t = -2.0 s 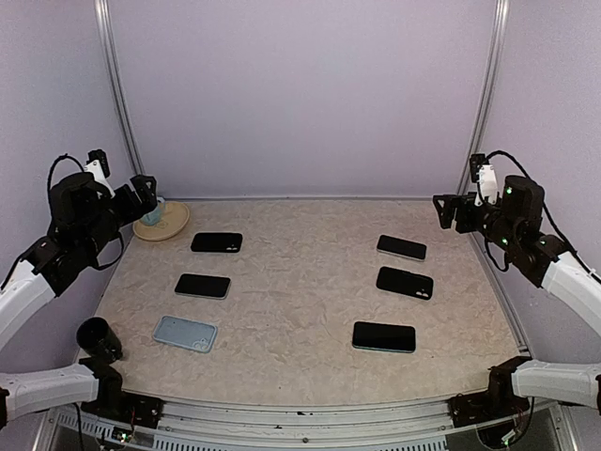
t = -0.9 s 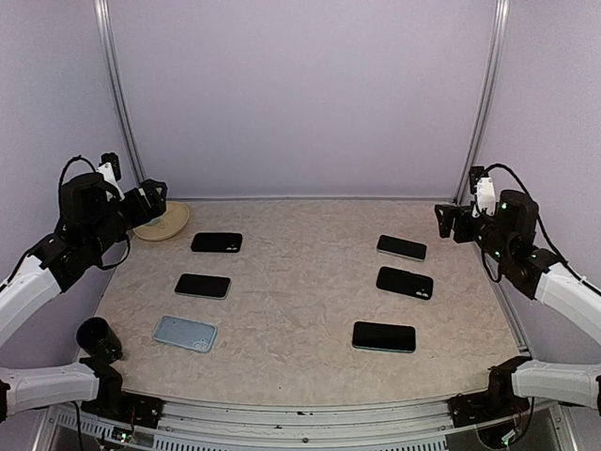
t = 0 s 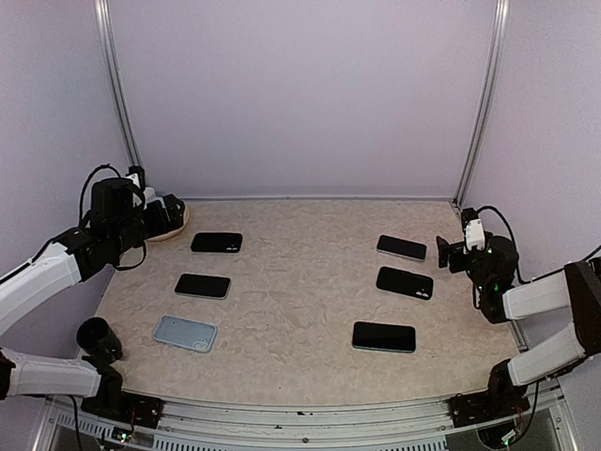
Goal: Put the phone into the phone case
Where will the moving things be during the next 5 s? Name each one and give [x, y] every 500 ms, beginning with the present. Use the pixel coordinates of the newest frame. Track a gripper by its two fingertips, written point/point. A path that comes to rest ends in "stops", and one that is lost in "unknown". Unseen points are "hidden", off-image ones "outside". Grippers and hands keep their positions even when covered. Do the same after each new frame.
robot's left gripper: [148, 216]/[182, 205] [170, 234]/[203, 225] [189, 239]/[220, 228] [203, 244]/[232, 229] [211, 246]/[240, 230] [215, 250]/[244, 235] [210, 252]/[239, 236] [209, 251]/[237, 236] [208, 249]/[235, 235] [206, 253]/[232, 240] [207, 256]/[231, 244]
robot's right gripper: [438, 238]/[471, 230] [440, 251]/[472, 244] [442, 243]/[475, 238] stops

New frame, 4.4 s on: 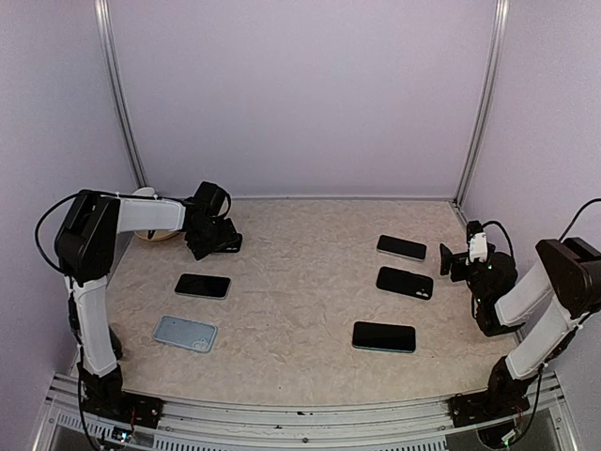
black phone case: [216, 242] [217, 242] [218, 241] [220, 241] [221, 240] [222, 239] [226, 242] [230, 248] [241, 252] [248, 254] [248, 254]
robot's left gripper: [206, 252]/[232, 239] [207, 257]/[231, 244] [210, 252]/[228, 242] [212, 252]/[225, 246] [214, 251]/[224, 247] [217, 251]/[223, 249] [218, 253]/[221, 251] [219, 255]/[222, 254] [229, 256]/[229, 256] [258, 245]/[258, 245] [257, 244]/[266, 244]
robot's right gripper: [442, 245]/[474, 240] [442, 245]/[474, 240] [442, 245]/[474, 240] [442, 245]/[474, 240] [442, 245]/[474, 240] [442, 245]/[474, 240] [439, 235]/[471, 229] [408, 203]/[441, 189] [392, 215]/[422, 202] [384, 227]/[411, 214] [392, 216]/[422, 202]

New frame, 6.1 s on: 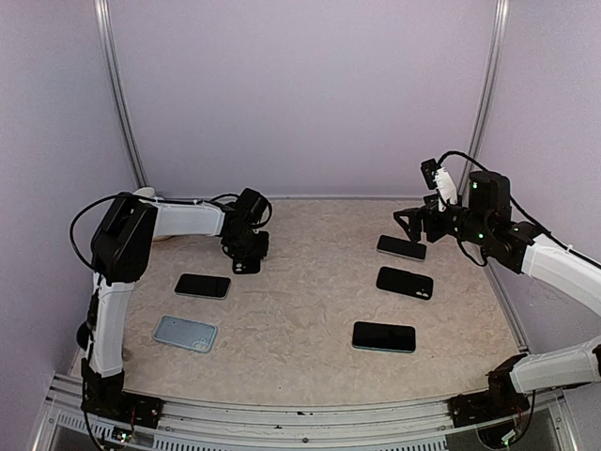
black phone case: [248, 254] [248, 254] [251, 254] [263, 258] [277, 266] [285, 272] [285, 272] [285, 272] [284, 269] [281, 267] [278, 261]
robot's left gripper: [252, 254]/[262, 254] [255, 253]/[262, 254] [259, 254]/[260, 254] [272, 263]/[273, 264] [292, 273]/[292, 274] [285, 265]/[298, 279] [268, 225]/[301, 249] [258, 231]/[295, 250] [254, 264]/[289, 283] [249, 273]/[281, 293] [228, 261]/[261, 276]
robot's right gripper: [394, 215]/[424, 200] [394, 215]/[424, 200] [394, 215]/[424, 200] [395, 215]/[425, 200] [395, 215]/[426, 200] [399, 211]/[431, 201] [400, 206]/[434, 201] [404, 194]/[439, 193] [404, 197]/[439, 195] [408, 200]/[443, 199] [405, 212]/[441, 210]

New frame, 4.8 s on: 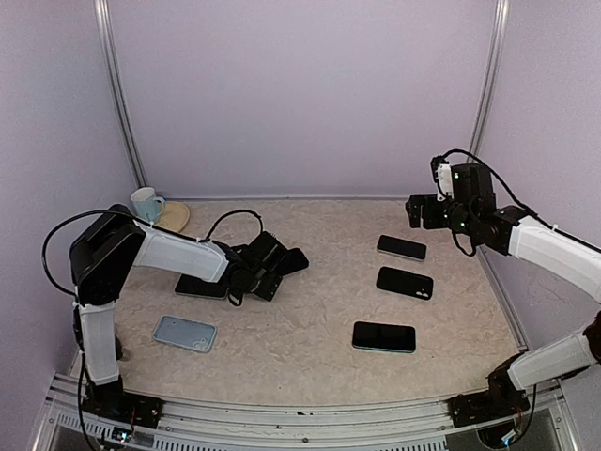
black phone case: [280, 265] [273, 253] [272, 252] [272, 252] [272, 252] hidden hidden hidden hidden hidden hidden
black phone: [402, 247] [402, 247] [402, 247] [402, 247] [402, 247] [402, 247] [402, 247] [401, 248] [393, 249] [387, 249] [386, 249]
robot's left gripper: [236, 266]/[268, 283] [224, 250]/[257, 263] [254, 256]/[288, 274] [287, 274]/[319, 299] [302, 274]/[333, 301] [292, 257]/[326, 279] [269, 248]/[305, 263] [265, 248]/[301, 263] [265, 250]/[302, 264] [264, 255]/[300, 269] [265, 256]/[301, 269]
robot's right gripper: [406, 205]/[442, 204] [403, 227]/[438, 223] [395, 244]/[429, 239] [392, 260]/[425, 253] [401, 244]/[433, 243] [408, 243]/[438, 248] [400, 236]/[427, 241] [400, 243]/[427, 245] [396, 252]/[421, 253] [389, 261]/[415, 256] [390, 262]/[416, 252]

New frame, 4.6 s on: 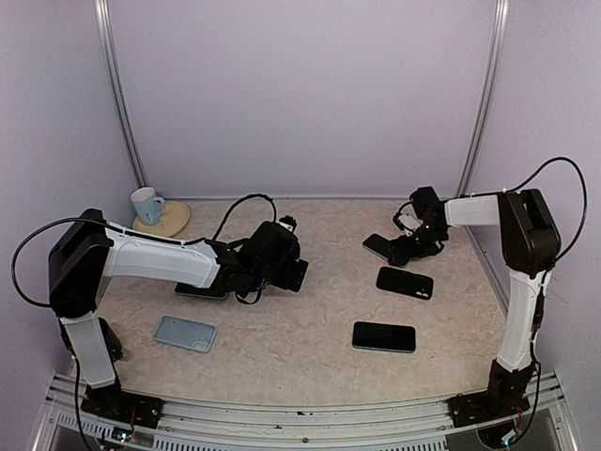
black phone: [386, 249] [386, 249] [385, 249] [379, 249] [368, 248] [361, 234] [343, 229] [321, 231] [316, 233] [310, 234] [309, 232]
robot's left gripper: [264, 255]/[301, 269] [265, 256]/[301, 269] [265, 256]/[302, 270] [264, 257]/[301, 269] [249, 256]/[286, 261] [256, 250]/[292, 251] [270, 244]/[301, 236] [289, 244]/[313, 231] [298, 237]/[313, 226] [300, 234]/[307, 228] [304, 230]/[305, 229]
robot's right gripper: [390, 262]/[416, 255] [389, 262]/[413, 251] [385, 261]/[405, 250] [379, 261]/[395, 251] [368, 260]/[385, 248] [361, 246]/[380, 236] [344, 243]/[364, 232] [322, 246]/[343, 233] [316, 249]/[337, 236] [310, 250]/[332, 237] [309, 249]/[331, 236]

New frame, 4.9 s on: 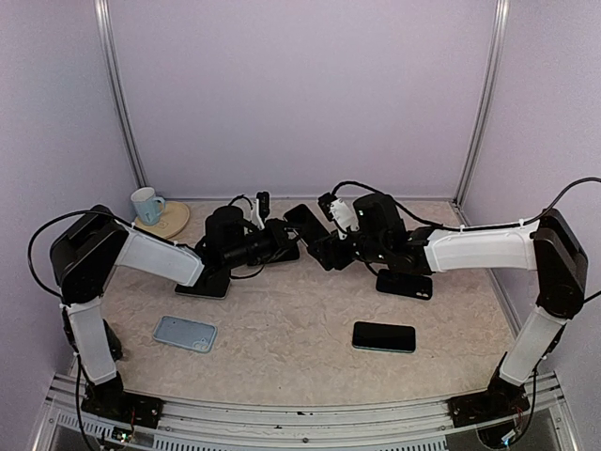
black phone: [309, 231] [309, 236] [310, 256] [311, 273] [312, 285] [312, 290] [313, 291] [312, 290] [307, 269] [306, 247] [307, 232]
robot's left gripper: [303, 231]/[305, 229] [303, 239]/[304, 238] [303, 254]/[305, 254] [304, 272]/[305, 272] [304, 281]/[305, 282] [307, 285]/[307, 286] [309, 282]/[309, 283] [306, 270]/[309, 277] [292, 256]/[302, 268] [283, 244]/[294, 251] [289, 244]/[293, 246]
robot's right gripper: [309, 249]/[331, 236] [305, 253]/[333, 234] [308, 256]/[331, 229] [330, 246]/[346, 222] [323, 253]/[332, 234] [322, 266]/[324, 252] [321, 269]/[320, 266] [320, 270]/[320, 269] [317, 251]/[317, 250] [323, 225]/[324, 225] [327, 213]/[328, 213]

